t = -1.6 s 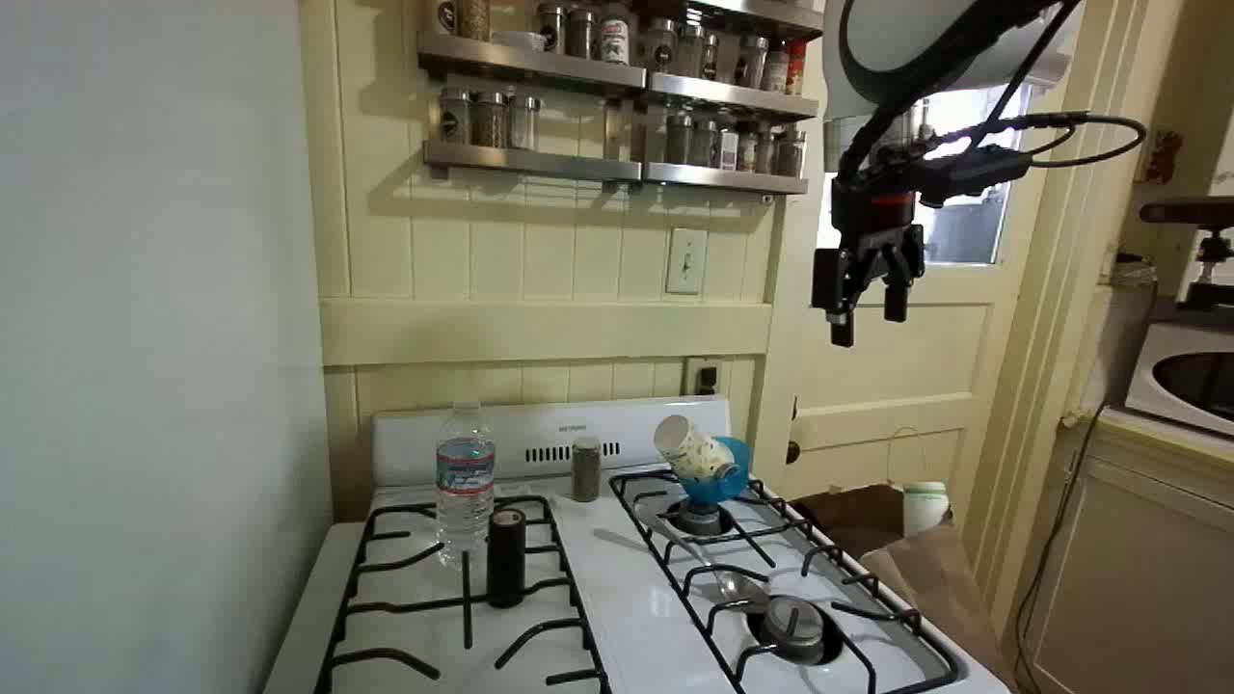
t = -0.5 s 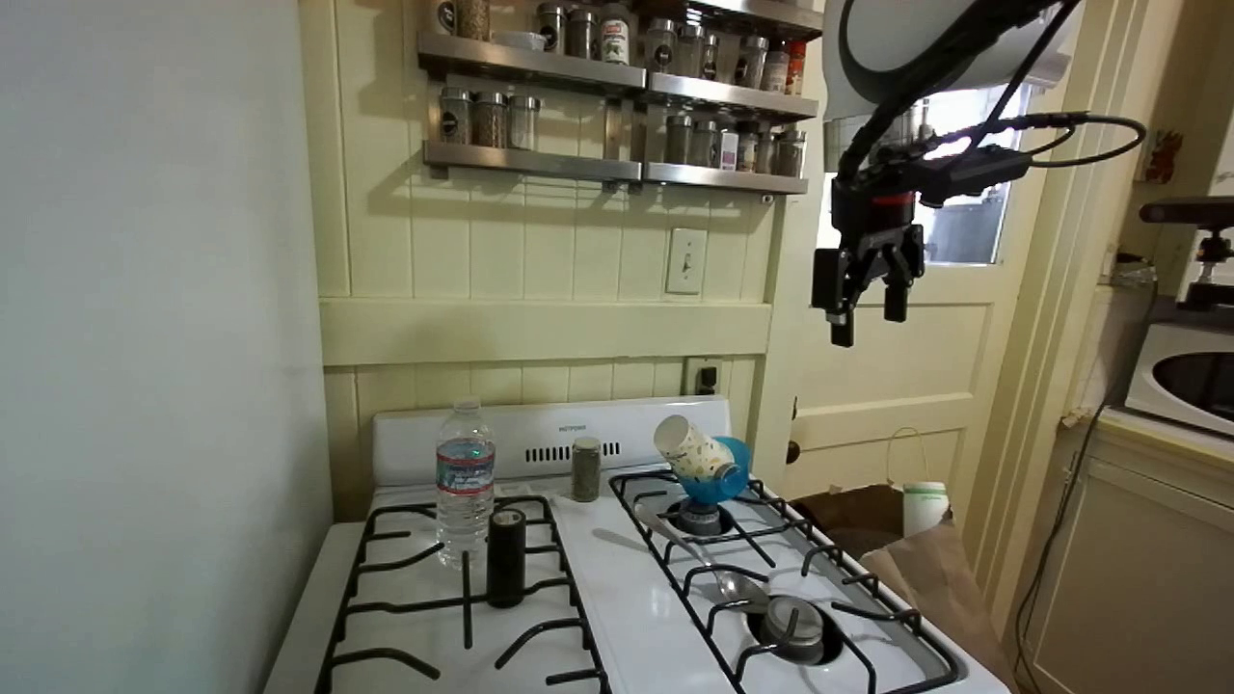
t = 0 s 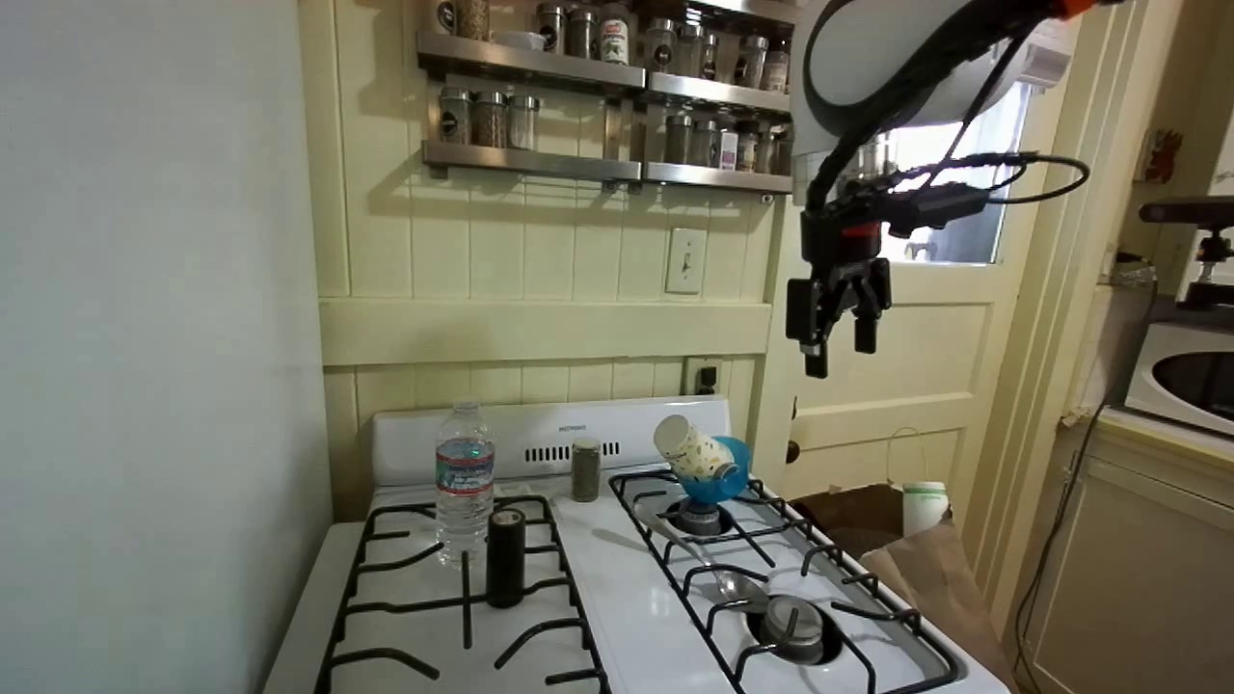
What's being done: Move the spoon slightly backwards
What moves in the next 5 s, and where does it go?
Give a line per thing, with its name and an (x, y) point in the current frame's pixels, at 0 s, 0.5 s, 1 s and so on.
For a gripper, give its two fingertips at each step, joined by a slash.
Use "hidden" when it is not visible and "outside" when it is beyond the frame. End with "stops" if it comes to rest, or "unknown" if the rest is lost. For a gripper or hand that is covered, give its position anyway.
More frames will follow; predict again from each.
metal spoon: (710, 563) (710, 563) (710, 563) (710, 563) (710, 563) (710, 563) (710, 563) (710, 563) (710, 538) (715, 507) (723, 478)
gripper: (865, 351)/(821, 374) (801, 443)/(769, 474) (786, 447)/(754, 478) (715, 460)/(696, 499) (696, 481)/(677, 524) (691, 498)/(668, 539) (680, 513)/(661, 544) (657, 525)/(645, 542) (648, 509)/(647, 511) (658, 468)/(657, 470) (659, 460)/(659, 462)

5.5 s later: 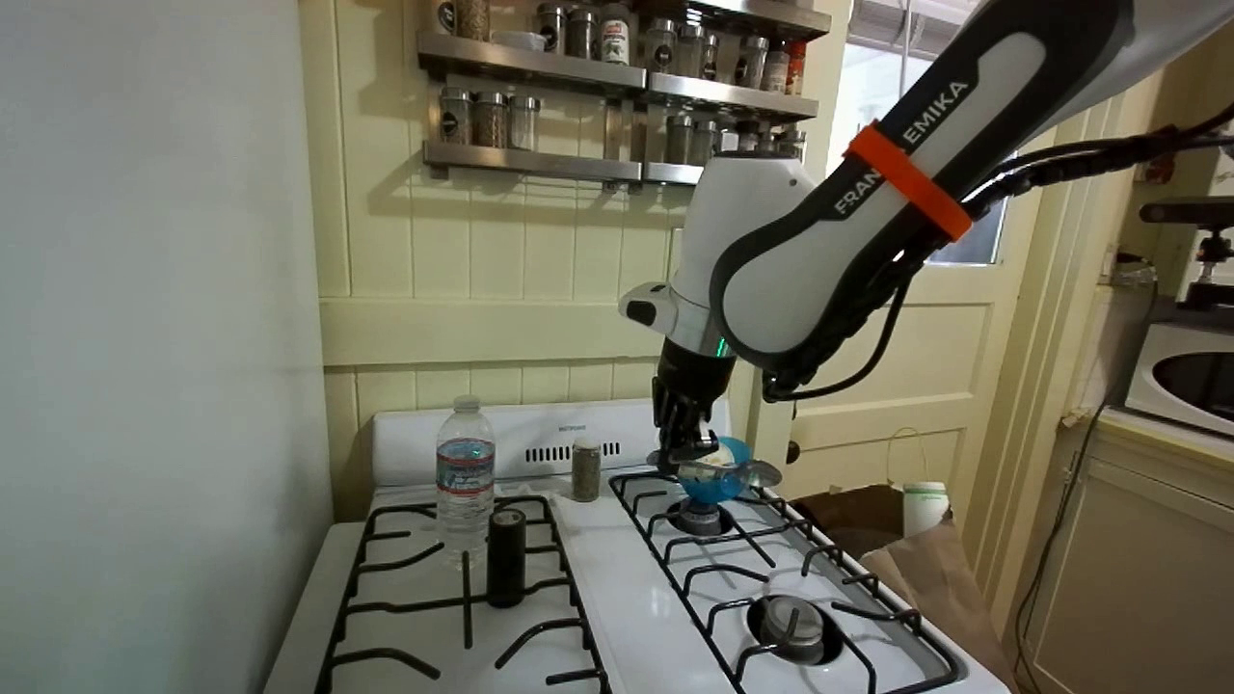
metal spoon: (721, 470) (719, 465) (704, 447) (700, 437) (700, 430) (689, 402) (742, 388) stops
gripper: (663, 468)/(665, 471) (672, 476)/(674, 479) (655, 450)/(658, 453) (656, 436)/(658, 439) (657, 424)/(658, 427) (640, 387)/(641, 391) (696, 356)/(695, 359) (699, 357)/(698, 360) (688, 347)/(687, 350) (706, 339)/(706, 341) (699, 345)/(698, 347)

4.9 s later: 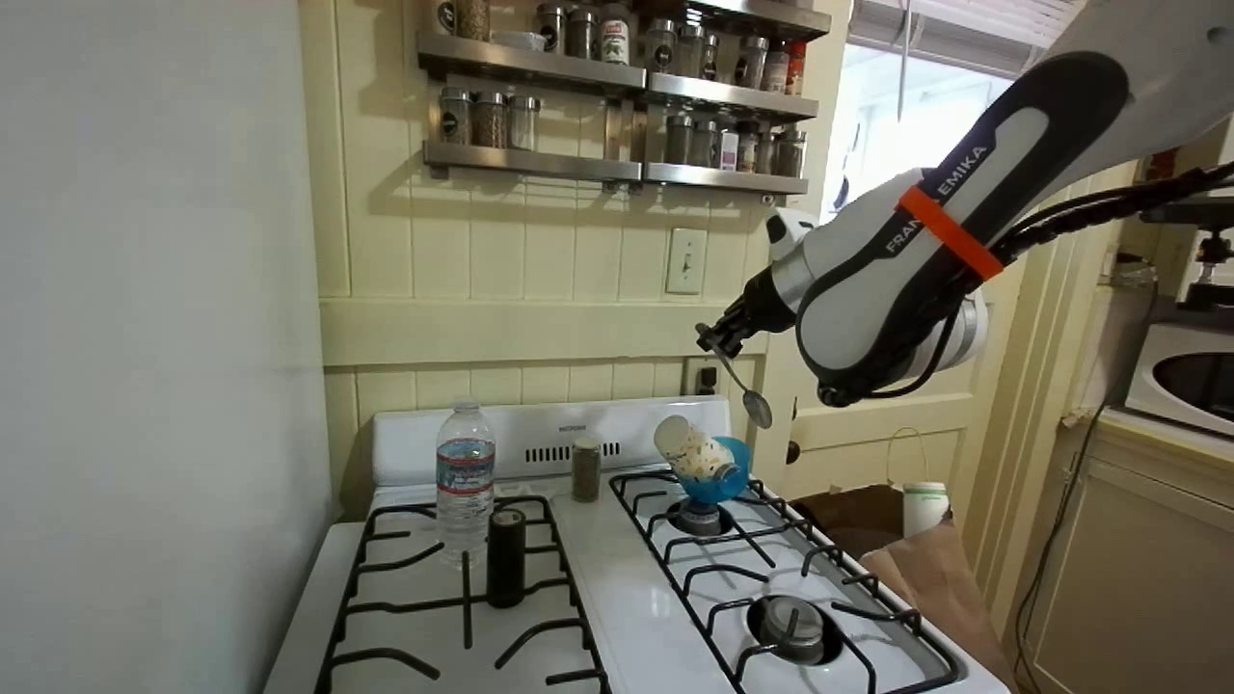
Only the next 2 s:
metal spoon: (738, 382) (724, 400) (713, 411) (683, 434) (669, 451)
gripper: (700, 343)/(699, 345) (686, 363)/(685, 365) (676, 376)/(675, 378) (661, 394)/(650, 408) (665, 393)/(642, 428)

